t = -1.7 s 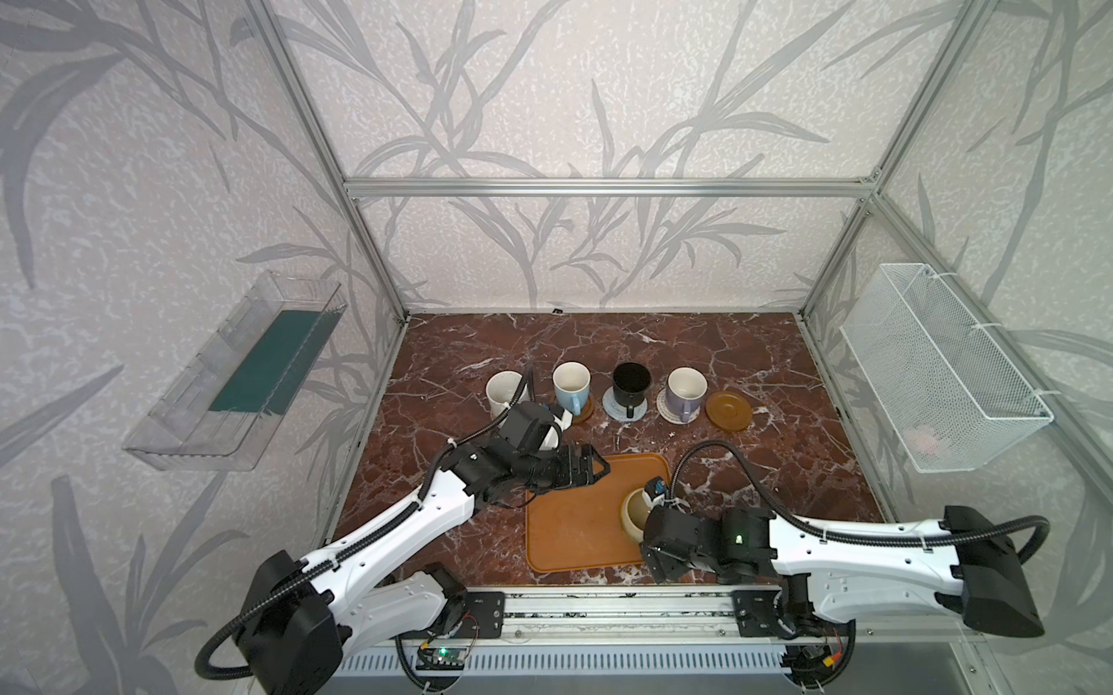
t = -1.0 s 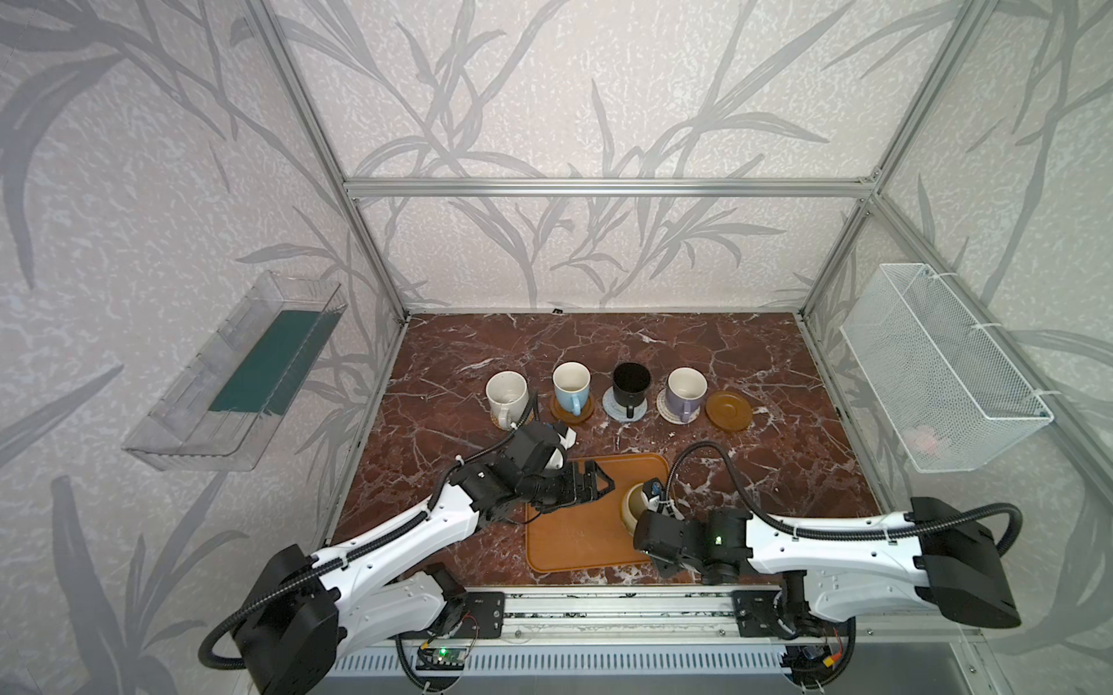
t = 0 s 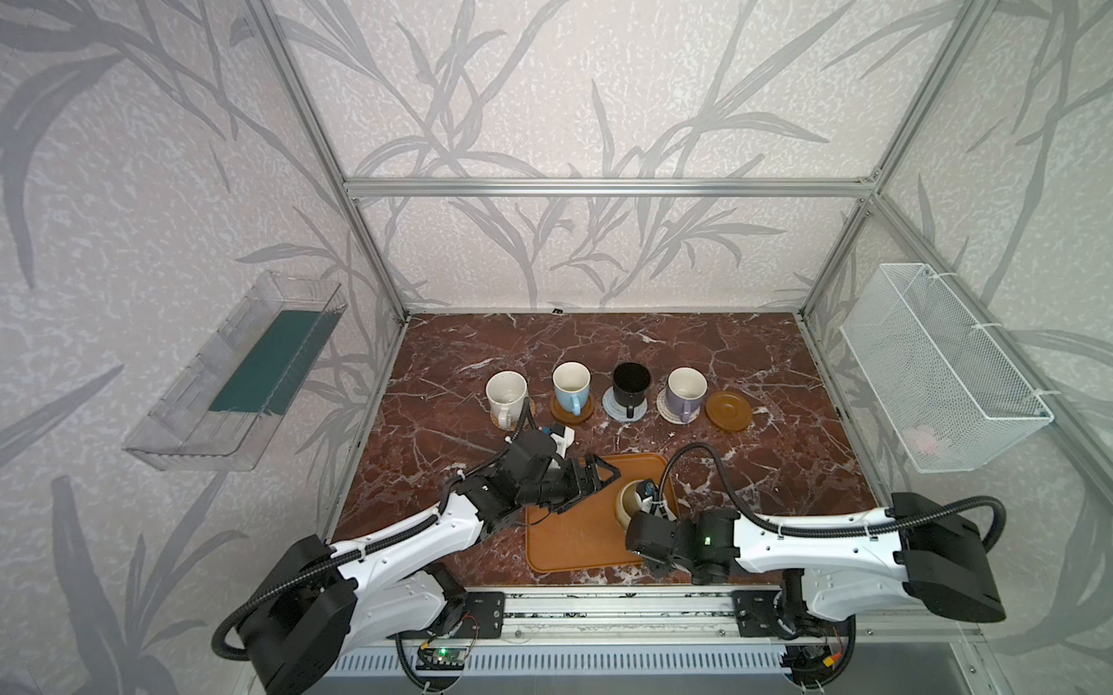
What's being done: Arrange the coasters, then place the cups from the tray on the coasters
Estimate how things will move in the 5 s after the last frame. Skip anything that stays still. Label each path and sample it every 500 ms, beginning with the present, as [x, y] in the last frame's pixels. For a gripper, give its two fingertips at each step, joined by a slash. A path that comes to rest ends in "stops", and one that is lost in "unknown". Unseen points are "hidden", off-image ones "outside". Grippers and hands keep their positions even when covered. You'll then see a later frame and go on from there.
beige ceramic mug: [635, 504] [631, 497] [628, 492] [630, 497] [631, 496] [631, 490] [656, 453] [680, 415] [708, 387] [718, 377] [732, 372]
robot's left gripper: [592, 492]/[619, 475] [599, 475]/[624, 456] [596, 466]/[619, 448] [598, 471]/[622, 452] [594, 471]/[618, 453] [582, 470]/[608, 454] [587, 459]/[611, 441] [609, 416]/[633, 397] [625, 375]/[654, 359] [645, 368]/[682, 355] [675, 372]/[715, 362]
robot's right gripper: [649, 546]/[658, 542] [645, 538]/[654, 534] [645, 529]/[653, 525] [646, 537]/[660, 529] [648, 535]/[656, 530] [650, 526]/[658, 522] [660, 501]/[668, 497] [688, 450]/[697, 448] [711, 422]/[720, 421] [717, 409]/[725, 411] [728, 396]/[736, 397]

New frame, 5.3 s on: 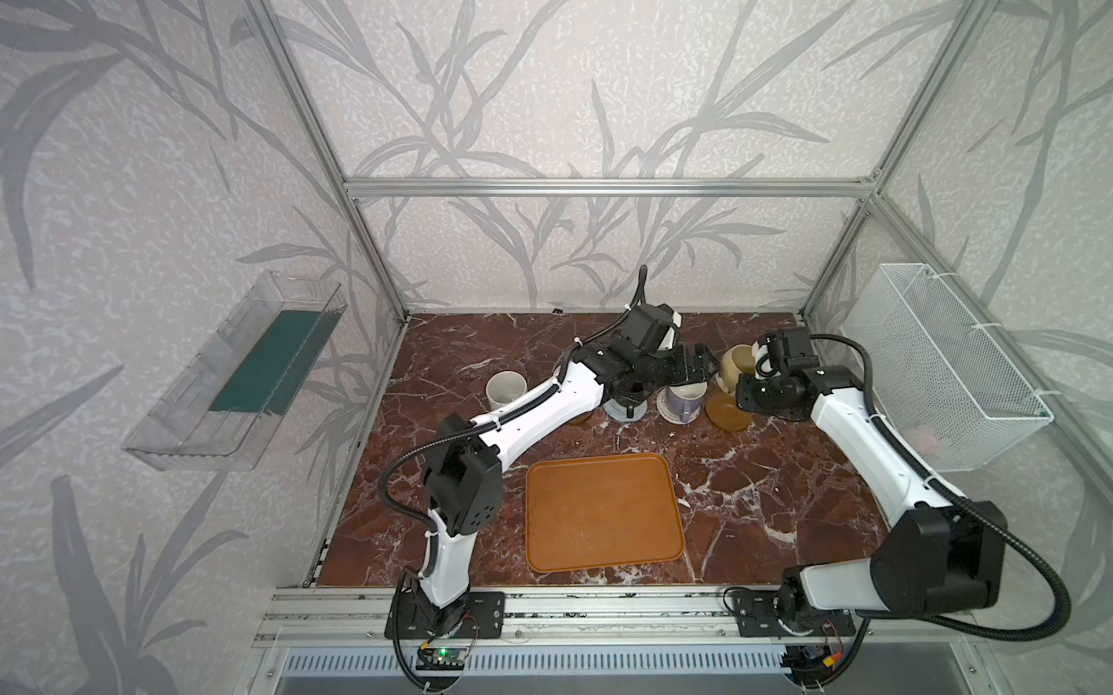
beige ceramic mug: [741, 368] [741, 377] [740, 386] [738, 391] stops
robot's left gripper: [681, 375]/[721, 368] [687, 388]/[728, 383] [687, 390]/[727, 384] [687, 392]/[727, 385] [687, 392]/[726, 386] [679, 394]/[719, 388] [677, 396]/[717, 390] [660, 383]/[703, 379] [549, 385]/[594, 391] [462, 412]/[511, 411] [439, 418]/[488, 415]
robot's right gripper: [735, 398]/[743, 399] [737, 405]/[745, 406] [736, 412]/[744, 413] [735, 416]/[742, 417] [734, 419]/[742, 420] [733, 424]/[741, 425] [733, 427]/[745, 429] [727, 414]/[754, 416] [713, 418]/[759, 418] [721, 432]/[768, 429] [731, 423]/[776, 425]

